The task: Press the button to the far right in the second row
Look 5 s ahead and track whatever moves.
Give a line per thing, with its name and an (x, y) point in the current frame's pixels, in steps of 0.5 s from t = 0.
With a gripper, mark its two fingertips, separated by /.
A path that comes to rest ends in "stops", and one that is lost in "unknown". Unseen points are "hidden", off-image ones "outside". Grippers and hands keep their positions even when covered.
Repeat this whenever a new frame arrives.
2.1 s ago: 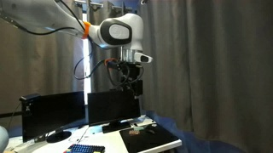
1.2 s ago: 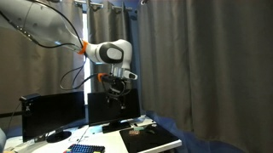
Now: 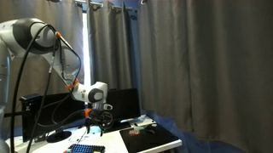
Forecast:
gripper: (102, 136)/(90, 134) (102, 136)/(90, 134) (102, 139)/(90, 137) (98, 144)/(90, 143) (96, 144)/(95, 144) (96, 145)/(96, 145) (97, 146)/(97, 146) (98, 146)/(97, 146) stops

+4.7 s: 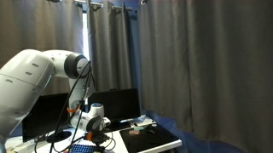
gripper: (99, 146)/(99, 146) (99, 147)/(99, 147) (99, 147)/(99, 147) (99, 148)/(99, 148) (99, 148)/(99, 148) (99, 148)/(99, 148) (99, 148)/(99, 148) (100, 147)/(100, 147) (103, 142)/(102, 142) (105, 134)/(98, 133) (107, 124)/(96, 123)

